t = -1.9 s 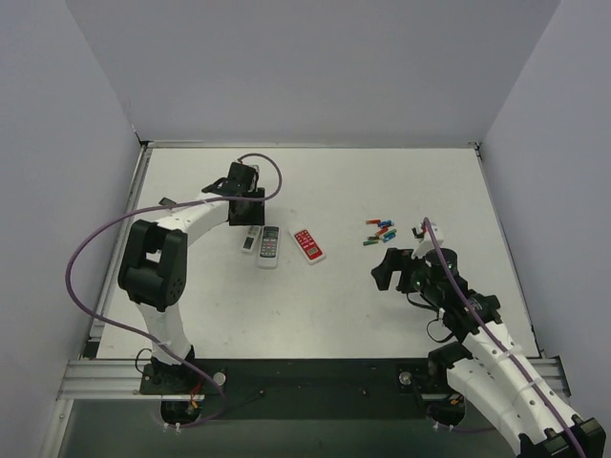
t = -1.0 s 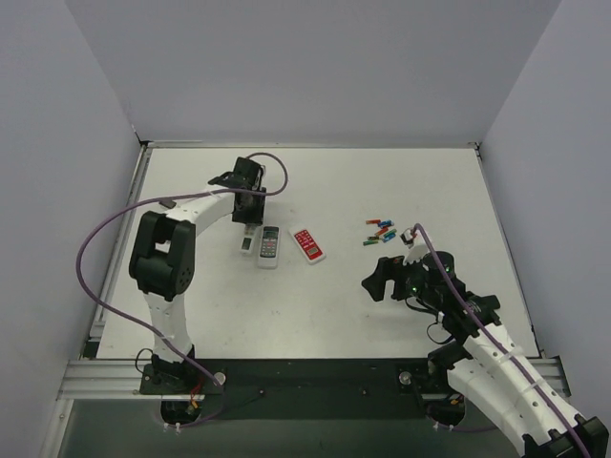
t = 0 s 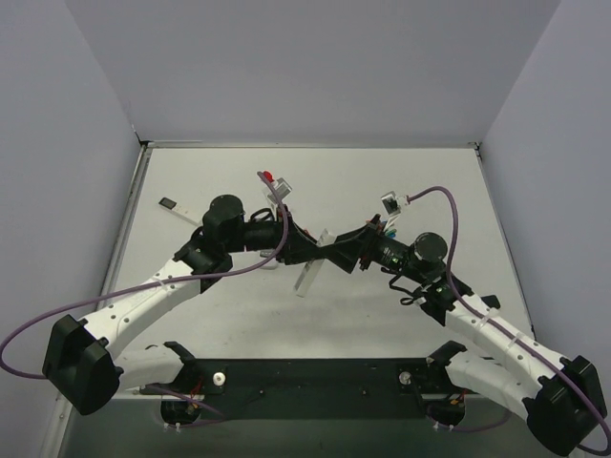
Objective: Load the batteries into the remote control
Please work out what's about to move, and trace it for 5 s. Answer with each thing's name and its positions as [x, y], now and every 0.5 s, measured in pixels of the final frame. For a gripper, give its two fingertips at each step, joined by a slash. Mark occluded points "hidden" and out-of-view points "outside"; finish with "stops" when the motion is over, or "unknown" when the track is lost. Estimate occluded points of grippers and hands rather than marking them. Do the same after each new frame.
slim white remote control: [314, 263] [320, 262] [320, 266] [320, 273] [321, 279] [322, 279] [325, 277] [331, 276] [335, 280] [337, 281] [331, 282]
robot's left gripper: [322, 247]/[326, 254] [328, 246]/[331, 252] [328, 248]/[331, 254] [323, 255]/[326, 261] [324, 258]/[327, 262] [325, 256]/[327, 261] [325, 256]/[327, 260] [307, 250]/[322, 263] [322, 273]/[339, 286] [328, 284]/[344, 295] [332, 288]/[338, 293]
robot's right gripper: [320, 249]/[329, 240] [319, 243]/[320, 238] [320, 246]/[322, 239] [316, 253]/[319, 246] [322, 246]/[328, 240] [322, 241]/[328, 237] [320, 241]/[322, 239] [329, 241]/[336, 241] [329, 251]/[338, 251] [336, 246]/[345, 247] [339, 244]/[349, 246]

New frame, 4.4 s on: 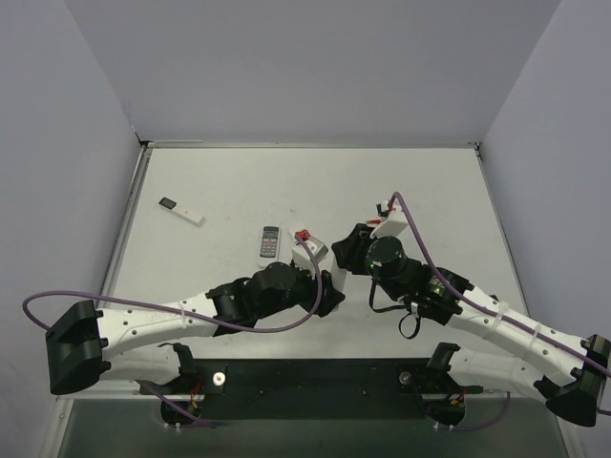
slim white remote control: [338, 281] [332, 282] [326, 283] [322, 281] [319, 275] [314, 271] [305, 252] [302, 252] [302, 257] [304, 268] [302, 277]
robot's left gripper: [328, 283]/[345, 296] [332, 288]/[338, 292] [323, 291]/[326, 296] [316, 306]/[318, 311] [316, 310]/[318, 316] [282, 268]/[298, 281] [272, 266]/[285, 265] [279, 260]/[290, 254] [281, 244]/[284, 242] [295, 263]/[296, 260] [280, 267]/[283, 264]
robot's right gripper: [335, 246]/[345, 247] [339, 245]/[348, 246] [349, 251]/[368, 242] [337, 273]/[347, 257] [336, 280]/[336, 279] [332, 261]/[333, 260] [324, 251]/[326, 251] [315, 250]/[316, 251] [317, 255]/[318, 256] [329, 279]/[329, 281] [340, 283]/[341, 286]

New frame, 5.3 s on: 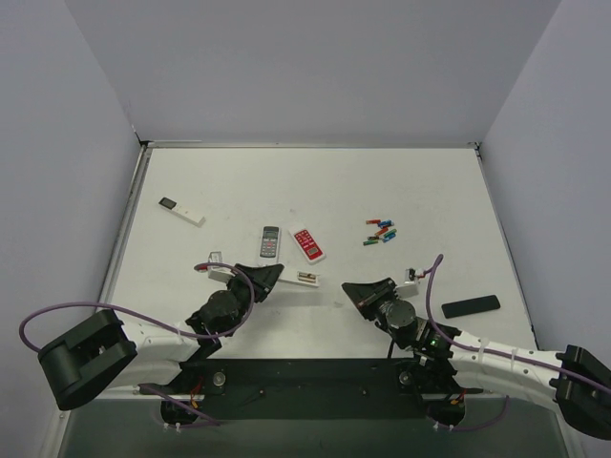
slim white remote control: [291, 277] [269, 274] [276, 266] [272, 263] [272, 274] stops
robot's left gripper: [278, 268]/[281, 264] [256, 264]/[260, 261] [266, 250]/[271, 249] [267, 242]/[271, 243] [271, 254]/[275, 256] [274, 257]/[277, 259] stops
robot's right gripper: [344, 285]/[344, 285] [364, 269]/[379, 275] [363, 251]/[384, 250] [363, 245]/[378, 242] [355, 245]/[365, 242] [355, 243]/[364, 240] [361, 241]/[370, 238] [359, 244]/[368, 241] [362, 245]/[374, 243] [362, 236]/[372, 237] [365, 237]/[370, 238]

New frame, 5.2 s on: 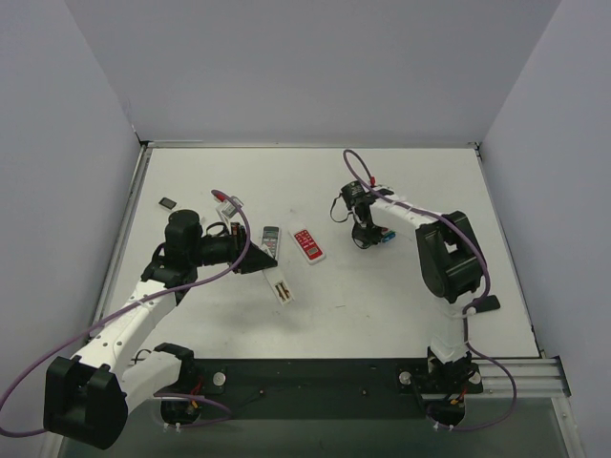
slim white remote control: [273, 278] [281, 283] [288, 289] [294, 292] [295, 289] [296, 286] [293, 284] [291, 284] [291, 287] [293, 291] [295, 297]
robot's left gripper: [274, 259]/[277, 261] [274, 259]/[277, 261] [286, 273]/[289, 274] [292, 269]/[295, 269] [291, 269]/[293, 268] [291, 267]/[293, 266] [291, 267]/[293, 265] [289, 270]/[291, 267] [291, 274]/[293, 271] [294, 273]/[295, 271] [294, 277]/[296, 275]
robot's right gripper: [365, 241]/[369, 242] [370, 256]/[370, 256] [344, 256]/[345, 256] [310, 282]/[311, 281] [311, 295]/[312, 295] [311, 297]/[311, 296] [310, 293]/[311, 292] [307, 295]/[310, 291] [300, 298]/[308, 285] [322, 314]/[329, 281] [316, 319]/[313, 300]

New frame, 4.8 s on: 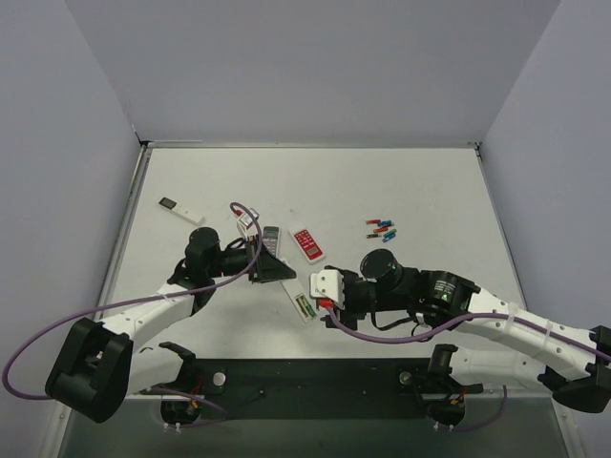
slim white remote control: [296, 295] [294, 301] [292, 301] [291, 301] [291, 300] [290, 299] [285, 297] [262, 289] [229, 277] [197, 265] [189, 263]
green battery: [303, 306] hidden hidden hidden hidden [264, 351] [262, 351] [261, 351] hidden hidden hidden
robot's left gripper: [295, 274]/[296, 273] [294, 279]/[295, 278] [293, 279]/[295, 278] [293, 279]/[294, 278] [293, 277]/[294, 277] [292, 277]/[293, 277] [287, 279]/[290, 277] [256, 271]/[263, 270] [192, 251]/[201, 249] [177, 253]/[187, 251] [177, 254]/[187, 252]
robot's right gripper: [319, 316]/[318, 293] [310, 322]/[306, 308] [306, 323]/[302, 313] [304, 321]/[302, 314] [301, 319]/[300, 314] [293, 316]/[292, 311] [297, 305]/[297, 297] [289, 315]/[297, 298] [257, 341]/[264, 324] [256, 351]/[260, 333] [254, 359]/[255, 338]

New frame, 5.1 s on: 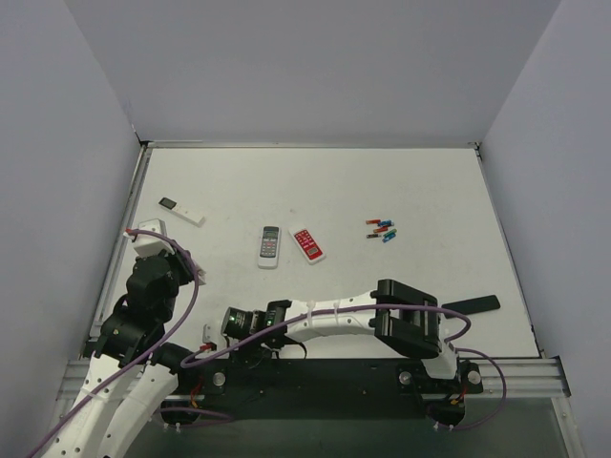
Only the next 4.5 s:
slim white remote control: [189, 263] [190, 263] [193, 264] [194, 264] [195, 264] [195, 264] [211, 267] [257, 281] [272, 284] [270, 289]
robot's left gripper: [178, 254]/[187, 252] [179, 254]/[188, 252] [183, 255]/[192, 253] [184, 255]/[194, 253] [185, 255]/[195, 253] [186, 255]/[196, 254] [190, 255]/[199, 254] [247, 266]/[252, 266] [266, 266]/[268, 266] [266, 272]/[268, 271]
robot's right gripper: [257, 359]/[257, 338] [266, 354]/[266, 341] [298, 312]/[298, 294] [292, 298]/[306, 281] [287, 303]/[304, 298] [290, 305]/[297, 303] [296, 305]/[296, 305] [310, 293]/[310, 293] [301, 292]/[301, 292] [295, 300]/[295, 299]

